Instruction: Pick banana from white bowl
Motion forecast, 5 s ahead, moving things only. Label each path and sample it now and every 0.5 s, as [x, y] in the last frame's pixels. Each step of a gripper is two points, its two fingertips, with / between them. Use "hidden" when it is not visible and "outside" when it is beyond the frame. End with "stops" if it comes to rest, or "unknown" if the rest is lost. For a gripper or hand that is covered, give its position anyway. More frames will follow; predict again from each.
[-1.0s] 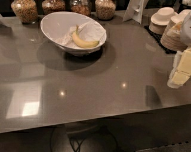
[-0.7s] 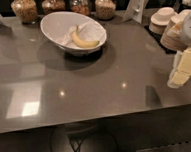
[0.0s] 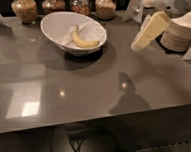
robot gripper with yellow fingers: [138, 49]/[133, 47] [120, 32]/[117, 29] [119, 32]/[115, 29] [109, 32]/[106, 29] [95, 30]/[92, 28] [90, 27]/[88, 24] [86, 30]/[84, 27] [82, 36]/[80, 32] [79, 41]/[78, 35] [79, 44]/[79, 37] [80, 47]/[80, 39]

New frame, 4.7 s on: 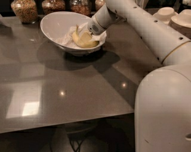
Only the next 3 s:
yellow banana: [83, 41] [83, 41] [83, 41] [83, 41] [84, 35] [85, 28] [88, 27]
robot gripper with yellow fingers: [79, 46]/[79, 38] [80, 47]/[81, 39] [81, 48]/[83, 40] [82, 49]/[84, 42] [83, 43]/[84, 37] [84, 38]/[85, 32] [86, 37]/[87, 31]

